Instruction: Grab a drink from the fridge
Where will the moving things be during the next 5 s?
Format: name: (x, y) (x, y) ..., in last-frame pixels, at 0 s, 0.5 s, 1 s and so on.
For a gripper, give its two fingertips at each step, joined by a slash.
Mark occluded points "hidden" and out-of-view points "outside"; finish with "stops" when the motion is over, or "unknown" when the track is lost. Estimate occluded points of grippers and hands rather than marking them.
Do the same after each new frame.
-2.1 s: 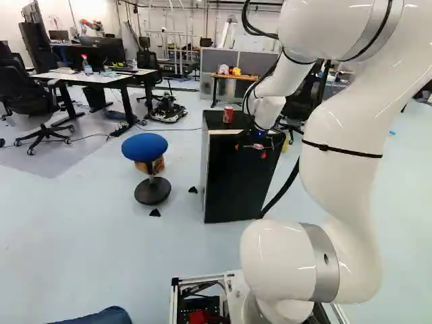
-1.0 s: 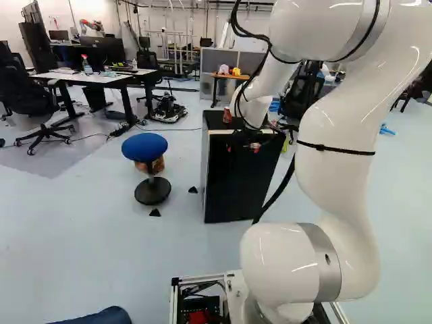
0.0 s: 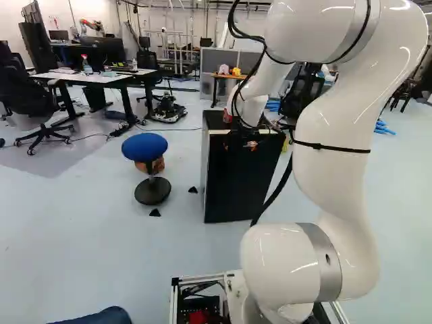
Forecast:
robot's right gripper: (227, 148)/(250, 149) (225, 150)/(250, 151) (223, 144)/(248, 144) (221, 133)/(246, 134) (221, 123)/(245, 124) (220, 116)/(244, 117) (219, 114)/(242, 115) (218, 115)/(241, 115) (218, 111)/(240, 112) stops

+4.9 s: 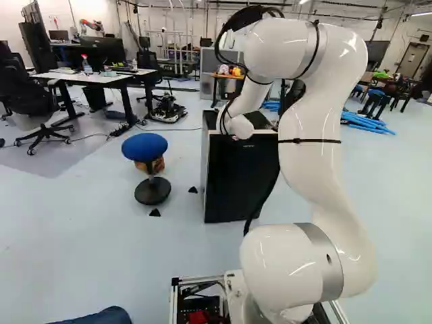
robot's right gripper: (217, 109)/(238, 110) (218, 112)/(239, 114) (218, 113)/(238, 114) (224, 113)/(232, 113) (224, 108)/(232, 109) (225, 105)/(233, 106) (225, 106)/(233, 106) (225, 107)/(233, 107) (226, 111)/(235, 111) (227, 120)/(237, 120) (228, 131)/(238, 131)

